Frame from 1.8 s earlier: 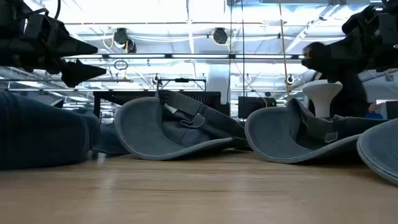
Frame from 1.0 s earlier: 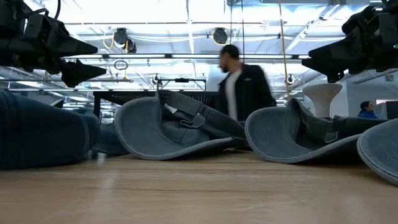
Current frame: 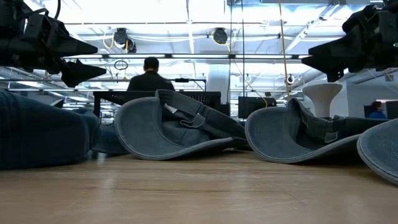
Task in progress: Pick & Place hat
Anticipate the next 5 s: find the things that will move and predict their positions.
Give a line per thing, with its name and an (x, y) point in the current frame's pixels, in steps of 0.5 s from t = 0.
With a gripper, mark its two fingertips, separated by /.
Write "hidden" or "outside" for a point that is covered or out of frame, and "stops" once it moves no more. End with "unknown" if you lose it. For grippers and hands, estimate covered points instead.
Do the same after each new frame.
robot's right gripper: (312, 67)/(305, 74) (304, 42)/(303, 49) outside/(284, 5) outside outside/(328, 8) (373, 5)/(355, 22) outside outside/(386, 3) outside/(393, 59) outside outside

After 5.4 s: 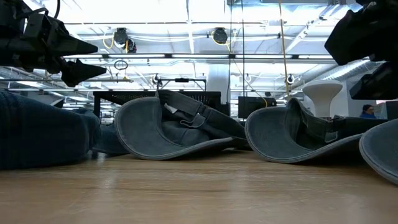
grey baseball cap: (385, 149) (375, 113) (359, 58) (324, 24) (276, 12) (238, 2) hidden hidden hidden hidden (170, 2)
robot's left gripper: (107, 70)/(98, 50) (107, 70)/(98, 50) (107, 70)/(98, 50) (107, 70)/(98, 50) (107, 70)/(98, 50) (107, 70)/(98, 50) (107, 68)/(98, 47) (108, 62)/(100, 34) (104, 25)/outside outside outside
robot's right gripper: outside outside outside/(392, 0) outside outside outside outside outside outside outside outside

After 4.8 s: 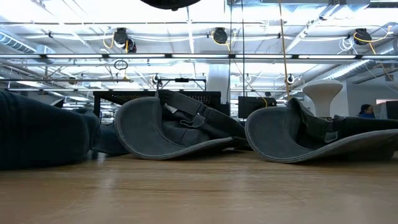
grey baseball cap: (170, 3) (170, 2) (170, 1) hidden (162, 4) (163, 5) (170, 8) (178, 9) (174, 7) (179, 6) hidden

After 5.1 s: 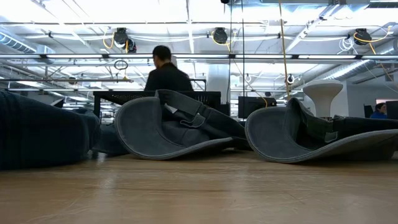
grey baseball cap: hidden hidden (178, 9) (189, 43) (189, 66) (185, 81) stops
robot's right gripper: outside outside outside (227, 29)/(227, 29) (217, 57)/(217, 57) (217, 68)/(217, 68) (218, 73)/(218, 75) (218, 78)/(221, 88) (220, 83)/(223, 92) (233, 78)/(238, 87) (247, 46)/(251, 56)

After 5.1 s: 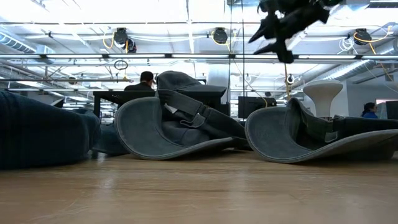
grey baseball cap: (321, 135) (321, 135) (321, 135) (321, 135) (321, 135) (321, 135) (322, 134) (325, 91) (263, 20) (230, 7) (214, 6)
robot's right gripper: (249, 40)/(253, 51) (259, 18)/(262, 32) outside/(261, 9) outside/(265, 10) (288, 42)/(267, 61) (288, 103)/(267, 111) (281, 114)/(275, 116) (275, 60)/(275, 60) outside outside outside

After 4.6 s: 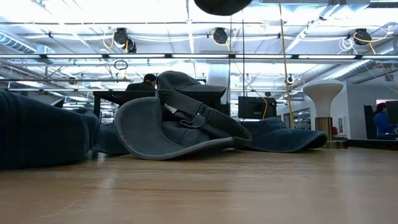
grey baseball cap: (223, 6) (211, 6) (210, 8) (208, 9) (204, 11) (205, 11) (187, 12) (170, 12) (165, 11) (173, 12) (177, 12)

